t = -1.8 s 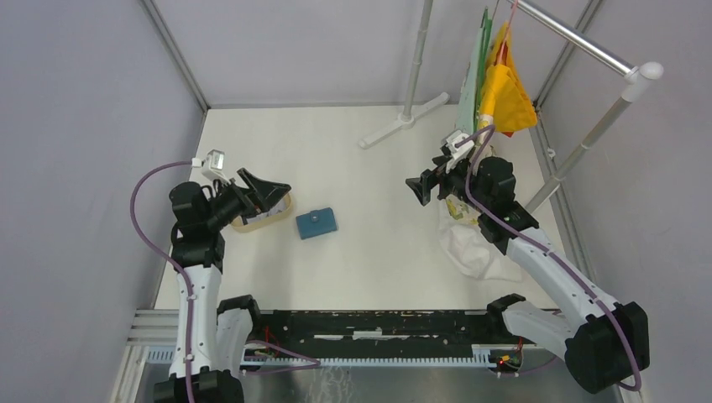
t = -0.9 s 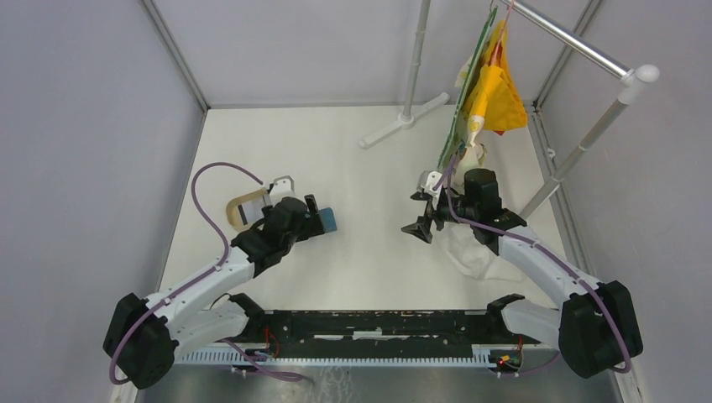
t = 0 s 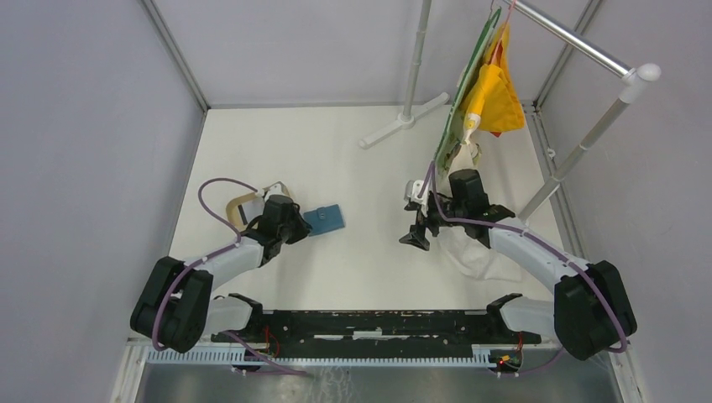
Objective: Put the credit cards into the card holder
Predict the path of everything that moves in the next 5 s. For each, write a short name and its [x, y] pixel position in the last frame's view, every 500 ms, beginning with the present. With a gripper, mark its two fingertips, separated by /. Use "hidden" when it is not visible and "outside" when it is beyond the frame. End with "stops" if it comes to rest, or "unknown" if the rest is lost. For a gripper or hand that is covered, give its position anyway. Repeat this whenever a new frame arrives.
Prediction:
blue card holder: [324, 220] [369, 249] [391, 262] [394, 263] [395, 264] [395, 263] [397, 262] [400, 260] [402, 248] stops
yellow patterned garment on green hanger: [485, 106] [478, 110] [472, 111] stops
robot's left gripper: [310, 228]/[310, 228] [357, 253]/[357, 253] [379, 259]/[379, 259] [378, 260]/[378, 260] [380, 261]/[380, 261] [380, 262]/[380, 262] [382, 262]/[382, 262] [383, 262]/[383, 262] [368, 248]/[387, 257] [363, 245]/[381, 246] [371, 249]/[381, 250]
robot's right gripper: [400, 239]/[404, 210] [405, 271]/[396, 246] [397, 270]/[391, 256] [397, 264]/[393, 256] [398, 259]/[395, 251] [397, 256]/[396, 254] [399, 251]/[399, 251] [400, 235]/[400, 235] [402, 224]/[402, 224] stops

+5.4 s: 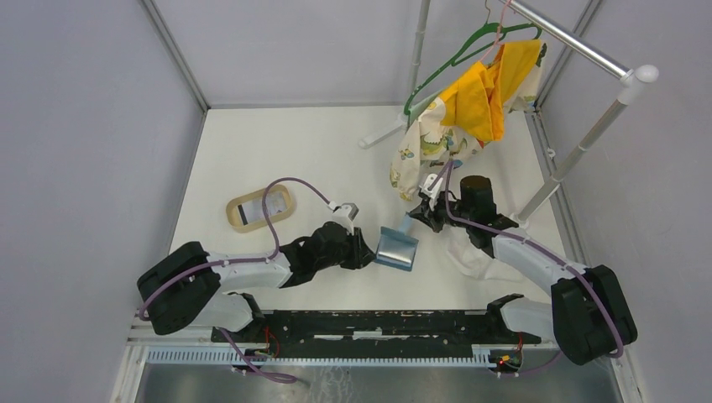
robot's left gripper: [370, 255]/[375, 255] [367, 257]/[375, 258] [376, 253]/[377, 253] [410, 233]/[414, 234] [409, 233]/[410, 233] [395, 234]/[401, 235] [373, 245]/[391, 244] [379, 247]/[395, 244] [380, 245]/[395, 241] [378, 240]/[392, 236] [377, 240]/[390, 235]
robot's right gripper: [410, 213]/[410, 213] [431, 213]/[431, 212] [426, 213]/[428, 202] [412, 239]/[410, 228] [416, 239]/[415, 237] [419, 239]/[419, 237] [417, 243]/[417, 241] [415, 245]/[415, 243] [413, 247]/[413, 246] [408, 251]/[408, 250] [407, 252]/[407, 251]

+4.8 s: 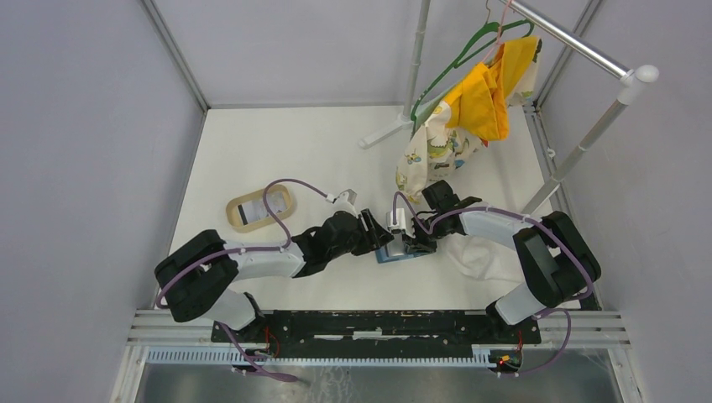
robot's left gripper: [377, 239]/[391, 235] [382, 243]/[393, 240] [382, 246]/[393, 242] [385, 245]/[390, 243] [387, 245]/[393, 244] [393, 242]/[397, 241] [400, 240]/[404, 239] [403, 239]/[403, 239] [396, 242]/[396, 242] stops
robot's right gripper: [407, 252]/[407, 251] [407, 252]/[407, 251] [407, 252]/[407, 251] [407, 252]/[406, 251] [407, 252]/[407, 251] [407, 253]/[407, 250] [408, 252]/[408, 249] [414, 246]/[414, 239] [421, 232]/[422, 225] [422, 228]/[423, 221] [423, 234]/[424, 228]

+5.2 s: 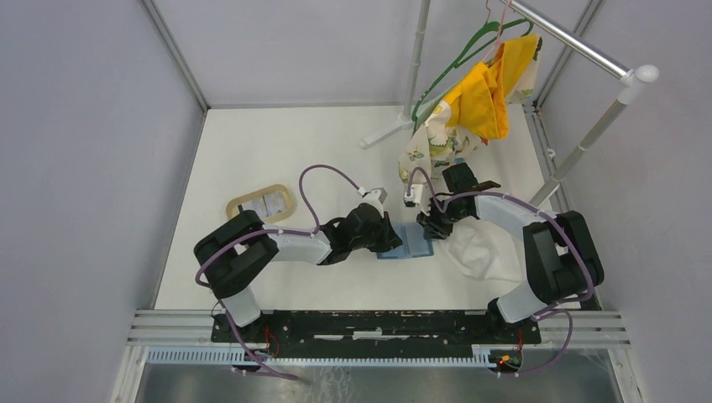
blue card holder: [404, 240] [403, 242] [403, 242] [403, 242] [405, 241] [400, 242] [393, 248] stops
robot's left gripper: [400, 241]/[401, 241] [397, 242]/[404, 242] [398, 241]/[405, 241] [399, 240]/[407, 240] [404, 240]/[404, 240] [399, 242]/[406, 241] [388, 241]/[397, 241] [368, 237]/[378, 236] [345, 237]/[354, 236] [352, 241]/[357, 241] [358, 248]/[360, 248]
robot's right gripper: [425, 236]/[426, 230] [422, 239]/[423, 234] [417, 236]/[419, 232] [414, 237]/[416, 233] [411, 239]/[412, 234] [406, 242]/[407, 236] [400, 250]/[400, 245] [385, 250]/[386, 244] [367, 241]/[369, 230] [371, 248]/[372, 236] [379, 232]/[379, 232]

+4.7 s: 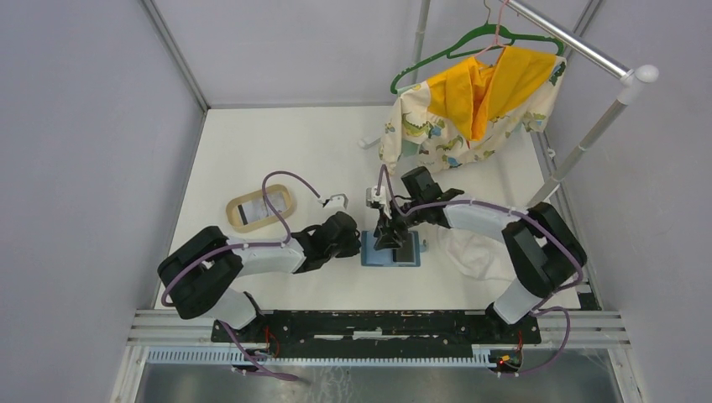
oval wooden tray: [259, 208] [259, 208] [259, 208] [267, 209] [280, 211] [309, 213] [333, 215] [333, 215] [336, 215] [340, 215] [343, 216]
silver credit card: [253, 210] [253, 210] [253, 210] hidden hidden hidden [326, 217] [326, 217] [327, 217] [332, 218] [336, 218]
robot's left gripper: [355, 244]/[359, 243] [358, 252]/[360, 252] [326, 227]/[338, 226] [268, 205]/[287, 194] [293, 206]/[305, 200] [348, 212]/[361, 208] [353, 196]/[371, 193] [327, 200]/[348, 194] [332, 210]/[351, 204] [342, 207]/[357, 202] [350, 208]/[362, 204]
robot's right gripper: [374, 247]/[374, 236] [389, 246]/[389, 246] [389, 234]/[388, 229] [391, 233]/[390, 223] [395, 232]/[394, 223] stops

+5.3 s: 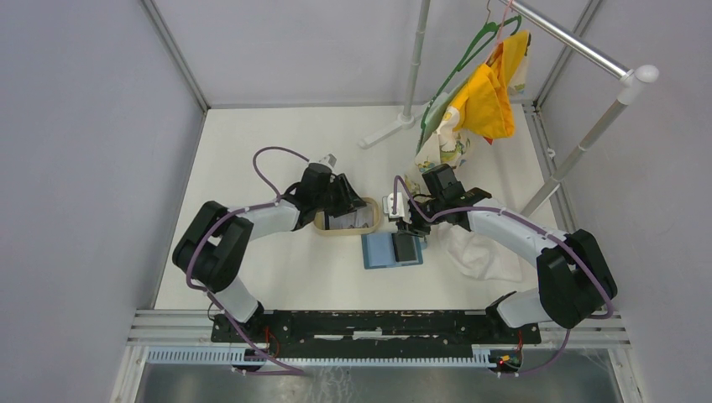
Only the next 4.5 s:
silver credit card: [339, 218] [339, 218] [339, 218] [339, 218] [339, 218] [339, 218] [339, 218] [338, 218] [343, 216] [357, 223]
robot's left gripper: [357, 208]/[365, 205] [366, 211]/[373, 208] [363, 217]/[370, 215] [366, 215]/[372, 212] [362, 214]/[367, 212] [355, 215]/[359, 213] [350, 216]/[350, 216] [343, 212]/[343, 212] [340, 215]/[340, 215] [356, 220]/[356, 220]

